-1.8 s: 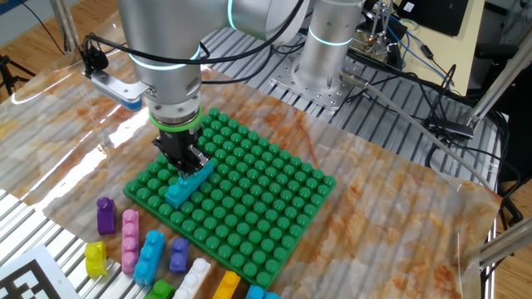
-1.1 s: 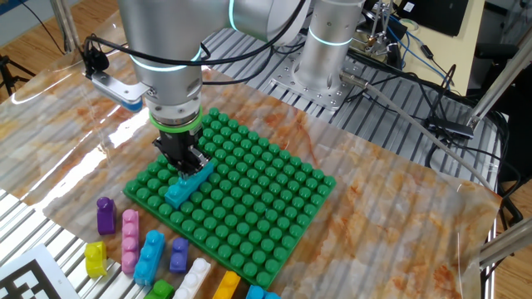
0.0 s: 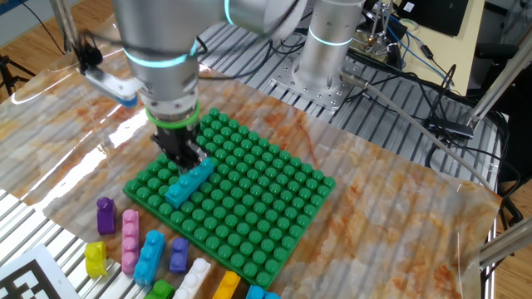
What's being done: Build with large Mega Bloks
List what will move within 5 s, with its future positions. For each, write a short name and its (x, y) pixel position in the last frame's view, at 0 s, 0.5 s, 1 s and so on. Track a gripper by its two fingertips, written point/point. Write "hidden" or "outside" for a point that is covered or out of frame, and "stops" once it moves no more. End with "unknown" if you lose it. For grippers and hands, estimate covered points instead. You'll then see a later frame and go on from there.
gripper: (185, 170)/(185, 170) (186, 169)/(186, 169) (186, 176)/(186, 176) (184, 169)/(184, 169) (182, 154)/(182, 154) (180, 143)/(180, 143) (180, 136)/(180, 136) (181, 136)/(181, 136) (188, 138)/(188, 138) (198, 157)/(191, 152) (197, 178)/(183, 169)

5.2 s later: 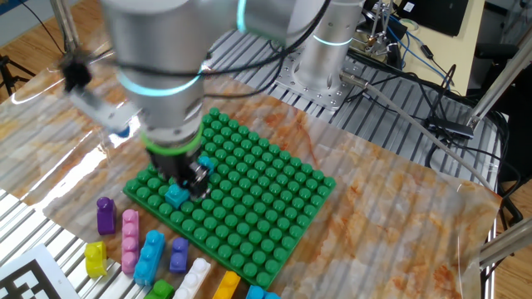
gripper: (191, 196)/(169, 181) (182, 219)/(157, 205) (167, 243)/(142, 229) (164, 243)/(142, 231) (157, 242)/(146, 236) (153, 237)/(153, 237) (154, 237)/(154, 237) (157, 250)/(147, 245) (165, 256)/(139, 243) (165, 262)/(140, 249) (159, 262)/(143, 254)

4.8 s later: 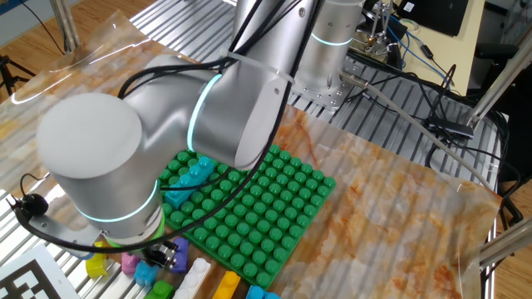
blue three-stud block: (151, 259) (153, 258) (155, 249) (160, 237) (171, 225) (192, 210) (208, 202) stops
gripper: (163, 263)/(142, 252) (157, 261)/(145, 255) (158, 255)/(146, 248) (162, 242)/(150, 235) (175, 228)/(163, 220) (196, 211)/(185, 203) (210, 205)/(200, 197) stops

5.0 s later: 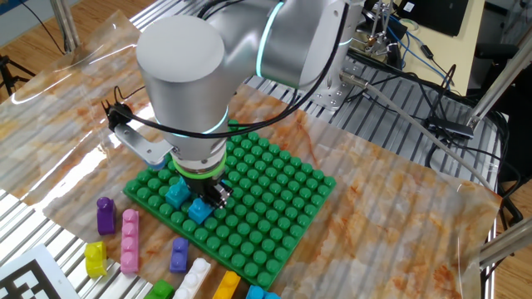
gripper: (212, 204)/(203, 196) (214, 203)/(204, 196) (213, 205)/(204, 197) (218, 208)/(200, 191) (225, 205)/(198, 183) (222, 196)/(205, 184) (213, 191)/(213, 191) (214, 192)/(214, 192) (212, 192)/(212, 192) stops

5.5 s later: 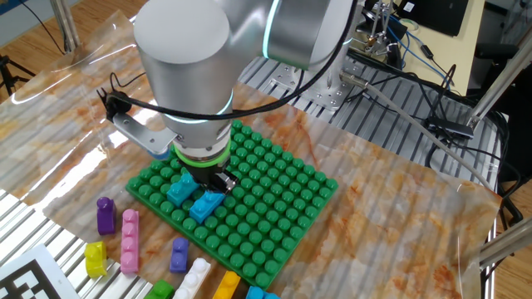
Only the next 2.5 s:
gripper: (211, 188)/(211, 188) (210, 196)/(210, 196) (208, 196)/(208, 196) (208, 192)/(208, 192) (198, 189)/(198, 189) (187, 190)/(187, 190)

